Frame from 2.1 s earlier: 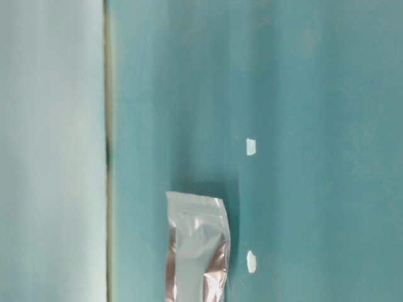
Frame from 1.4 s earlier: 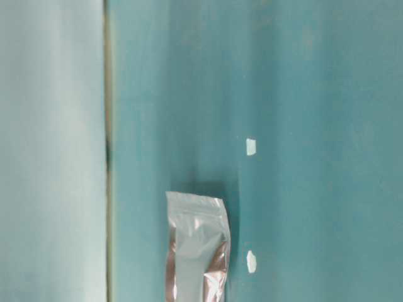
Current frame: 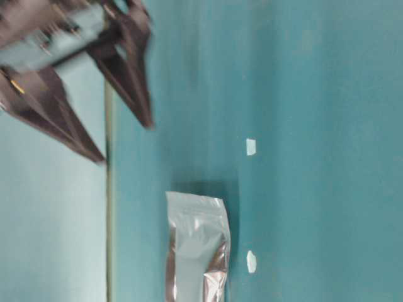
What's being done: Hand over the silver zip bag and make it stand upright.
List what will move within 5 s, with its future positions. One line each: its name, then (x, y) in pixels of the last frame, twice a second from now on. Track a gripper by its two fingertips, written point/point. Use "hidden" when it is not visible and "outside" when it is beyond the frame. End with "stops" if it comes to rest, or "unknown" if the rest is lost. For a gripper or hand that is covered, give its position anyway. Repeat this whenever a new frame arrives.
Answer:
silver zip bag: (196, 272) (196, 272) (196, 272) (196, 272) (196, 272) (196, 275) (201, 277) (189, 270) (156, 244) (128, 182) (123, 153)
left gripper: (102, 160)/(150, 126) (130, 188)/(172, 153) (158, 216)/(193, 181) (167, 234)/(199, 196) (170, 251)/(201, 208) (188, 242)/(197, 229) (197, 232)/(198, 228) (160, 220)/(162, 216) (93, 208)/(95, 204) (49, 181)/(51, 179) (51, 157)/(51, 156)

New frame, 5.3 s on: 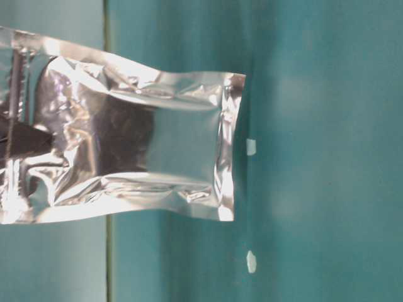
silver zip bag: (120, 136) (126, 136) (131, 140) (132, 140) (134, 140) (136, 141) (137, 141) (139, 140) stops
left gripper: (52, 143)/(52, 142) (64, 142)/(64, 141) (80, 151)/(80, 150) (81, 151)/(81, 150) (88, 149)/(88, 148) (92, 150)/(92, 149) (94, 152)/(94, 151) (98, 149)/(98, 148) (99, 150)/(99, 148) (100, 150)/(95, 148) (94, 141)/(77, 144)
right gripper: outside outside outside outside outside (196, 218)/(166, 214) (209, 156)/(175, 157) (206, 140)/(180, 142) (202, 145)/(192, 146) (203, 146)/(195, 147) (203, 146)/(196, 147)

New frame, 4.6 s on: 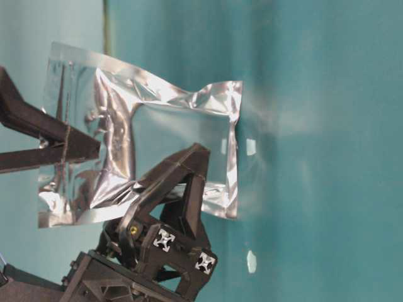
silver zip bag: (140, 142) (140, 141) (139, 141) (138, 144) (138, 147) (137, 149) stops
left gripper: (100, 150)/(94, 148) (93, 139)/(73, 142) outside outside outside outside outside outside outside outside outside
right gripper: (203, 146)/(195, 147) (203, 146)/(196, 147) (203, 146)/(196, 147) (203, 148)/(196, 149) (203, 150)/(196, 152) (203, 152)/(196, 154) stops

